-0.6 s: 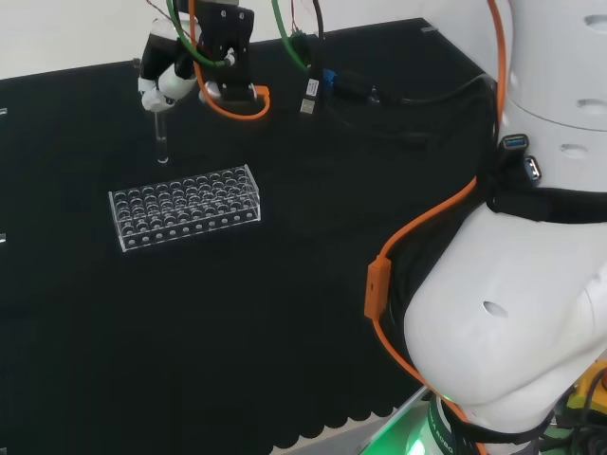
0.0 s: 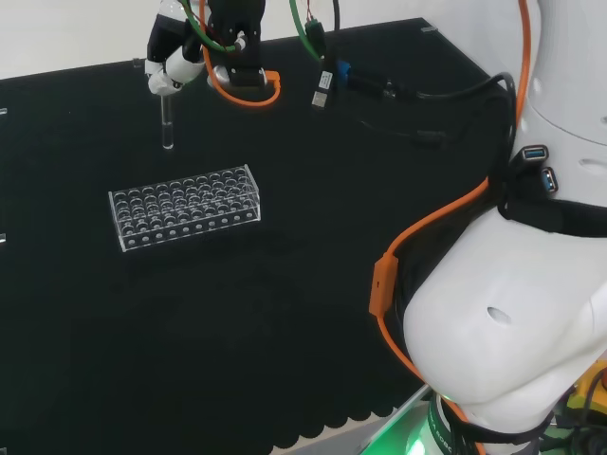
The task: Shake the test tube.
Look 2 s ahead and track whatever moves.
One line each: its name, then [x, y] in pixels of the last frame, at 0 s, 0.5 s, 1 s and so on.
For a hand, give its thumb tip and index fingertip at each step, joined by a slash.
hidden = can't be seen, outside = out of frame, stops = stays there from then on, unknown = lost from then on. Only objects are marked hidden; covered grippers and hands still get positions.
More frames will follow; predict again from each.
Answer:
clear test tube: [166, 116] [143, 117] [153, 117] [184, 114] [157, 116]
five-fingered robot hand: [159, 86]/[162, 79] [135, 86]/[138, 78] [145, 86]/[149, 78] [176, 84]/[179, 76] [150, 84]/[154, 77]

